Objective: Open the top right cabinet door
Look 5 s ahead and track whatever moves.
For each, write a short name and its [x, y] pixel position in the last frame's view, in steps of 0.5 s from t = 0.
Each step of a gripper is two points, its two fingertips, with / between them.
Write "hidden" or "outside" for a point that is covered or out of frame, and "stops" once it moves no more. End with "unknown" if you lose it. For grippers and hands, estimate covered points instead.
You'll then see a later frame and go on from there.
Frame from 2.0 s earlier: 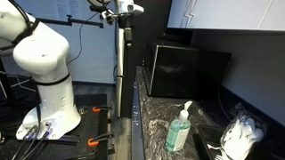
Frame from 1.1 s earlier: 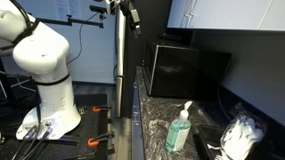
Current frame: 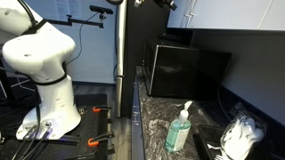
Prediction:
gripper: [176, 8]/[169, 10] [175, 17]/[169, 16] [175, 12]/[168, 11] [182, 8]/[174, 9] [190, 8]/[182, 9] [192, 9]/[187, 10] [187, 8]/[187, 8] [184, 7]/[184, 7] [180, 7]/[180, 7] [179, 10]/[179, 10] [187, 11]/[187, 11]

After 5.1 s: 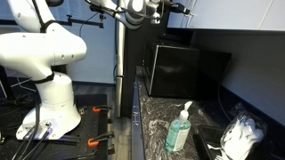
white cabinet door: [229, 14] [229, 14] [229, 14] [229, 14] [229, 14] [229, 14] [229, 14] [228, 14] [227, 14] [225, 14] [222, 14]
gripper: [189, 11]/[188, 12] [198, 14]/[191, 14] [193, 15]/[184, 15] [191, 15]/[183, 14] [192, 14]/[183, 15] [194, 9]/[186, 11] [197, 8]/[192, 10] [194, 9]/[193, 10] [192, 9]/[191, 9] [185, 8]/[184, 8] [179, 6]/[179, 7]

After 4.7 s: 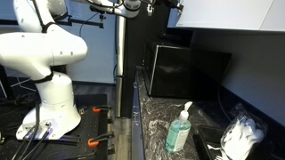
white cabinet door: [224, 14] [220, 14] [216, 13] [213, 13] [210, 13] stops
gripper: [182, 7]/[182, 7] [175, 5]/[175, 6] [167, 3]/[167, 3] [161, 0]/[161, 1] outside outside outside outside outside outside outside

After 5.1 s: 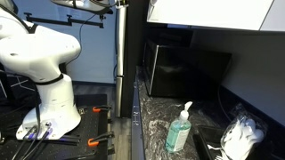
gripper: outside outside [150, 1]/outside [148, 2]/outside [140, 9]/[142, 5] [137, 12]/[139, 8] [130, 17]/[133, 12] [114, 18]/[120, 14] [115, 21]/[124, 14] [118, 24]/[129, 16] [120, 27]/[134, 18]

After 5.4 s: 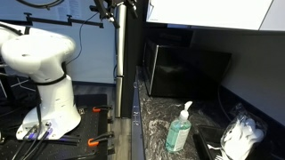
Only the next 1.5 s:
gripper: [121, 27]/[136, 18] [123, 24]/[139, 14] [124, 20]/[142, 9] [131, 16]/[154, 1]

